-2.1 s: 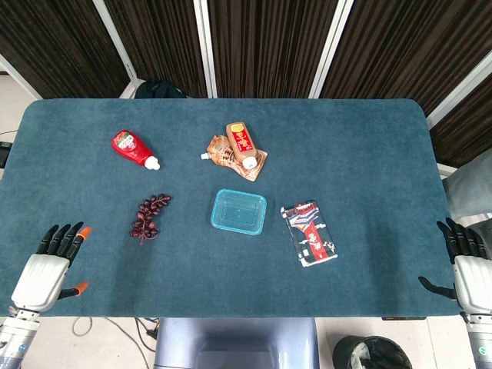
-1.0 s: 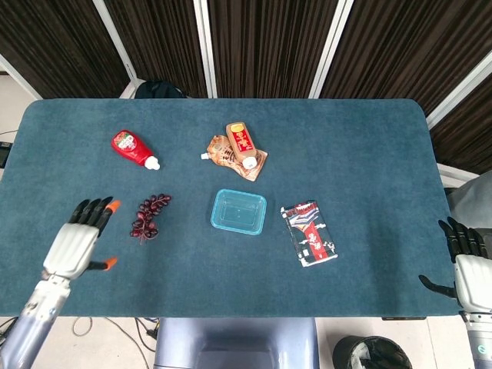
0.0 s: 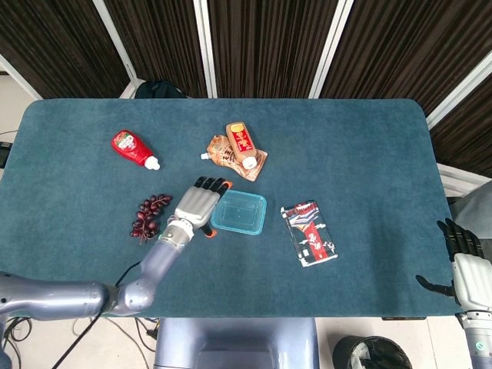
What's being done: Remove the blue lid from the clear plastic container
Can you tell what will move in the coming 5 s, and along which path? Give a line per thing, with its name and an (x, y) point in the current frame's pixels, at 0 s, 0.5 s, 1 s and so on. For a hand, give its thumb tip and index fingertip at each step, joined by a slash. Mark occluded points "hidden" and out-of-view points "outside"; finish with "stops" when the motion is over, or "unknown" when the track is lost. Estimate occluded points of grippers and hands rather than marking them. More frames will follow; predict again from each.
blue plastic lid: (238, 211) (238, 211) (238, 211) (240, 215) (244, 226) (243, 228) (248, 231) (258, 234) (263, 237) (268, 241) (272, 244)
clear plastic container: (238, 212) (238, 212) (238, 212) (240, 216) (244, 226) (243, 228) (248, 231) (258, 234) (263, 237) (268, 241) (272, 244)
left robot hand: (214, 233)/(231, 184) (225, 237)/(243, 188) (234, 236)/(251, 189) (239, 239)/(257, 191) (238, 248)/(262, 203) (236, 250)/(260, 206) (240, 252)/(266, 210) (248, 255)/(276, 214) (254, 258)/(282, 218) (258, 261)/(286, 221) (262, 264)/(290, 224)
right robot hand: (416, 276)/(437, 221) (416, 275)/(438, 221) (416, 276)/(437, 222) (416, 276)/(438, 222) (416, 274)/(439, 220) (415, 274)/(438, 219) (394, 272)/(412, 217) (349, 268)/(357, 213) (311, 272)/(317, 220) (288, 273)/(294, 221) (284, 272)/(294, 221)

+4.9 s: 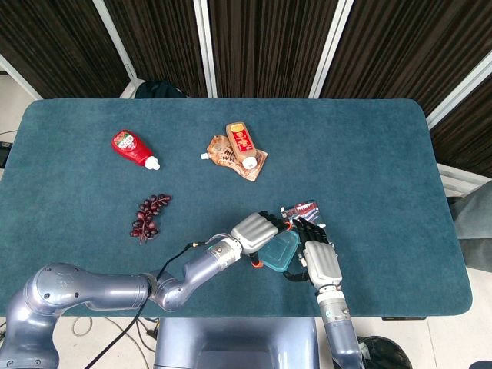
blue plastic lid: (272, 244) (273, 243) (272, 242) (271, 242) (270, 241) (271, 241) (272, 242) (273, 243) (274, 243) (276, 240) (277, 232)
right robot hand: (284, 272)/(294, 221) (284, 272)/(295, 221) (283, 272)/(296, 221) (282, 271)/(298, 221) (283, 270)/(300, 222) (283, 270)/(301, 222) (281, 270)/(301, 222) (278, 268)/(300, 220) (280, 266)/(300, 214) (288, 260)/(301, 216) (292, 246)/(294, 231)

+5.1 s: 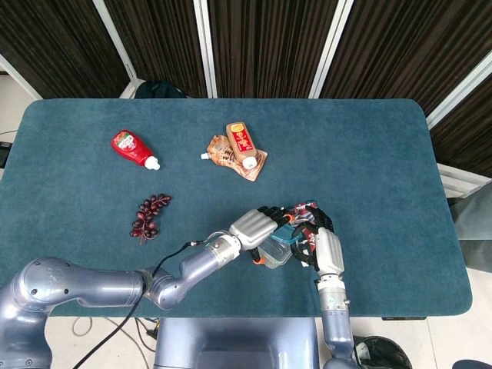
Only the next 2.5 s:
blue plastic lid: (277, 230) (278, 224) (284, 208) (309, 208) (314, 211) (314, 211)
left robot hand: (264, 261)/(292, 218) (258, 254)/(289, 208) (245, 236)/(272, 185) (210, 230)/(230, 175) (181, 246)/(200, 188) (141, 259)/(150, 200)
right robot hand: (293, 243)/(292, 234) (293, 237)/(295, 229) (299, 220)/(303, 209) (324, 218)/(327, 208) (342, 200)/(363, 163) (369, 228)/(396, 181)

